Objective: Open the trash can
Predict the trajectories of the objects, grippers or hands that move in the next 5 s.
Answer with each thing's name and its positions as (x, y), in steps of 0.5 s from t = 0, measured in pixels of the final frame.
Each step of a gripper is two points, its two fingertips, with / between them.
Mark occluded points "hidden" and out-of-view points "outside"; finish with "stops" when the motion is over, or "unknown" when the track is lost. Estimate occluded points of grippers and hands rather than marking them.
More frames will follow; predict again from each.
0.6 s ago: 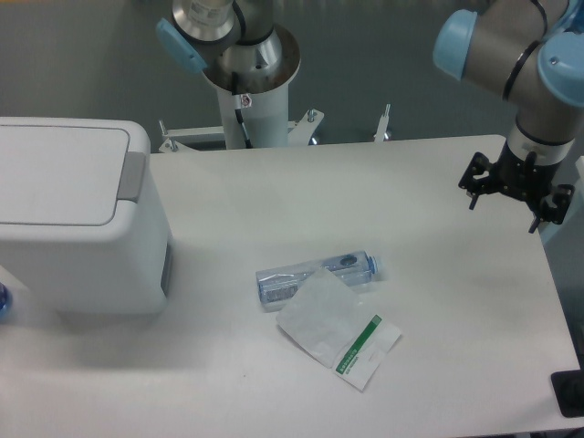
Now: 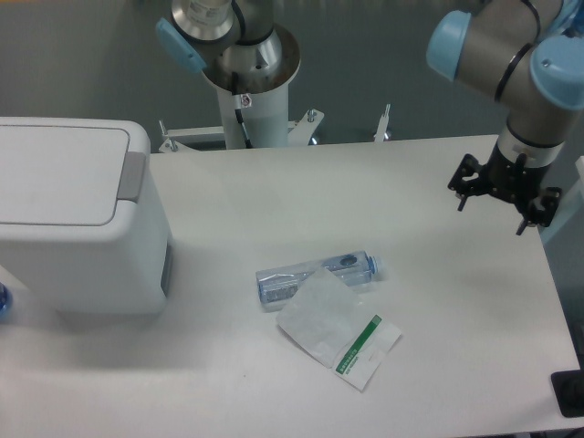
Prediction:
white trash can lid: (58, 175) (58, 175) (58, 175) (58, 175) (58, 175) (58, 175) (54, 173) (13, 151) (4, 144) stops
white plastic bag with green stripe: (337, 328) (337, 328) (337, 328) (337, 328) (337, 328) (337, 328) (337, 328) (337, 328) (337, 331) (340, 344) (341, 353)
gripper: (520, 229)/(465, 207) (470, 232)/(415, 220) (402, 244)/(345, 232) (310, 218)/(250, 204) (252, 182)/(187, 170) (207, 188)/(142, 175) (202, 188)/(138, 176) (203, 192)/(141, 180) (204, 194)/(141, 183) (230, 208)/(163, 198) (347, 213)/(283, 203)

